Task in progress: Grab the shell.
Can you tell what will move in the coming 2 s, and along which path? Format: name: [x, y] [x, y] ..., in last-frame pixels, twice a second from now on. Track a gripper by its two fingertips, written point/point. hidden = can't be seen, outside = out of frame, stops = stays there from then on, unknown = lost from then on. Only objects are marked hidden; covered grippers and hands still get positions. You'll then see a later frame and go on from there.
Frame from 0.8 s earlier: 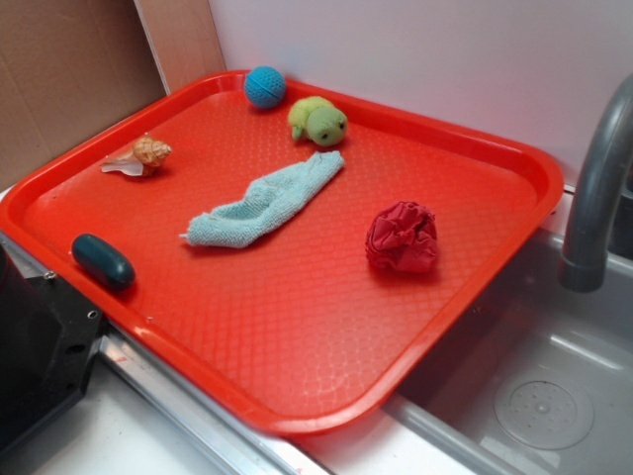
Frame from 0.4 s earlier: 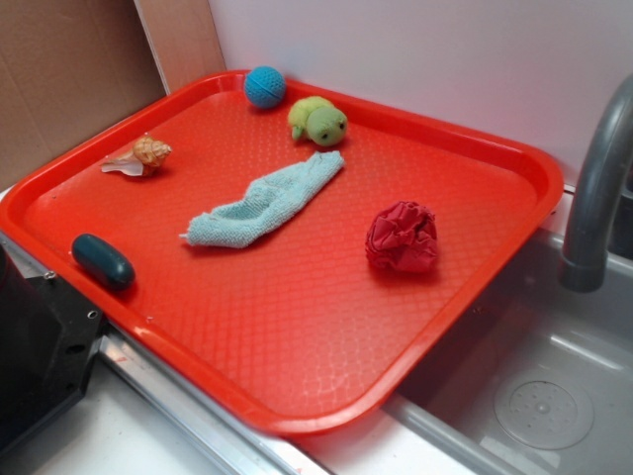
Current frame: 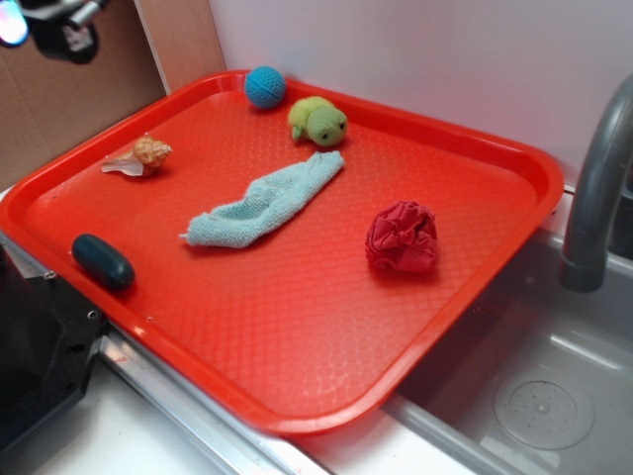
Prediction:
orange and white seashell: [139, 158] [139, 158] [139, 158] [135, 154] [111, 129]
robot's right gripper: [20, 55]/[77, 66] [71, 101]/[140, 81] [103, 160]/[165, 131] [132, 180]/[188, 154] [105, 148]/[149, 134]

